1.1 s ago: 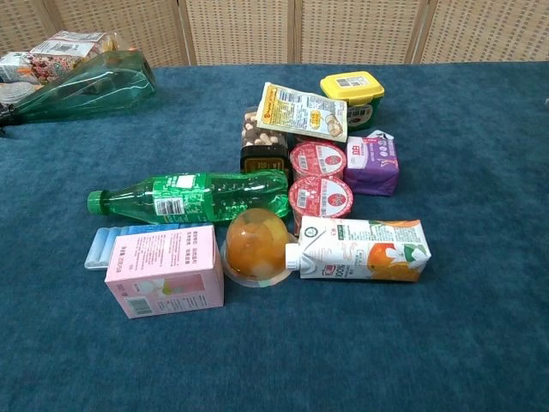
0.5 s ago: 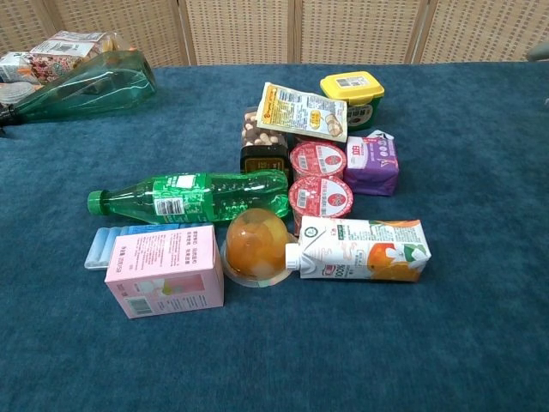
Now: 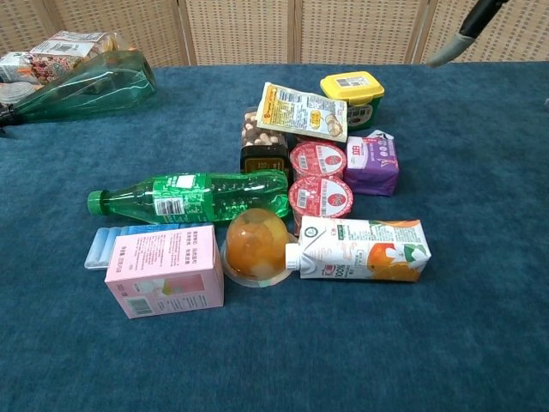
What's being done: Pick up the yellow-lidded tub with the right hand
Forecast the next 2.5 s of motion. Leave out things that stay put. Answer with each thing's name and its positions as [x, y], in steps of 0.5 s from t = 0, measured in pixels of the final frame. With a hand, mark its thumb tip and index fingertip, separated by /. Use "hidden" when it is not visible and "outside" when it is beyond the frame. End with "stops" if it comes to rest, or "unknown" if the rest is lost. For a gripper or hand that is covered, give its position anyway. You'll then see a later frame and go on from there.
green tub with yellow lid: [353, 100] [353, 100] [353, 100] [355, 103] [362, 83] [388, 27]
five-fingered robot hand: [429, 64]/[409, 0] [396, 85]/[360, 19] [382, 103]/[344, 46] [379, 114]/[348, 69] [383, 99]/[365, 53] [411, 40]/[400, 15]

